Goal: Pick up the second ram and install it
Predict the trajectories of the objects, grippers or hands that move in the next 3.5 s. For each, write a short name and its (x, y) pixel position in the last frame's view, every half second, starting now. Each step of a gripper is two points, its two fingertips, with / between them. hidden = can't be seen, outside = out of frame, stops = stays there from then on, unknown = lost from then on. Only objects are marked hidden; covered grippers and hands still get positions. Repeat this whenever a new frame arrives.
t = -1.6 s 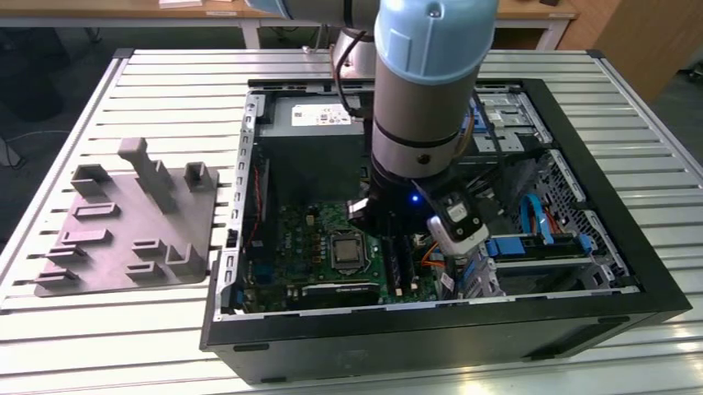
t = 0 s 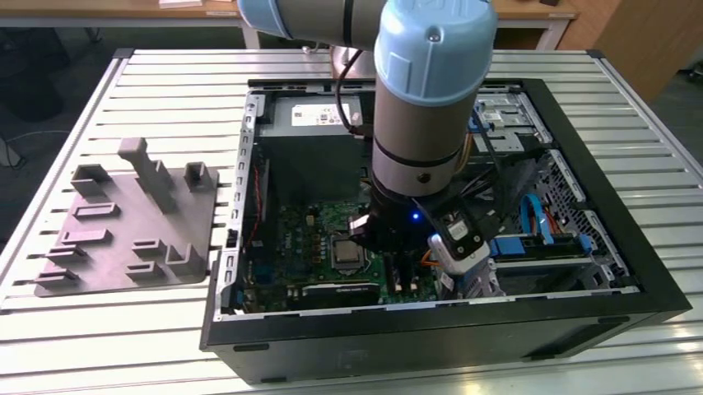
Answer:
gripper: (400, 266)/(400, 266) (401, 264)/(401, 264) (402, 260)/(402, 260) (401, 255)/(401, 255) (399, 244)/(399, 244) (397, 235)/(397, 235) (396, 230)/(396, 230) (397, 227)/(397, 227)

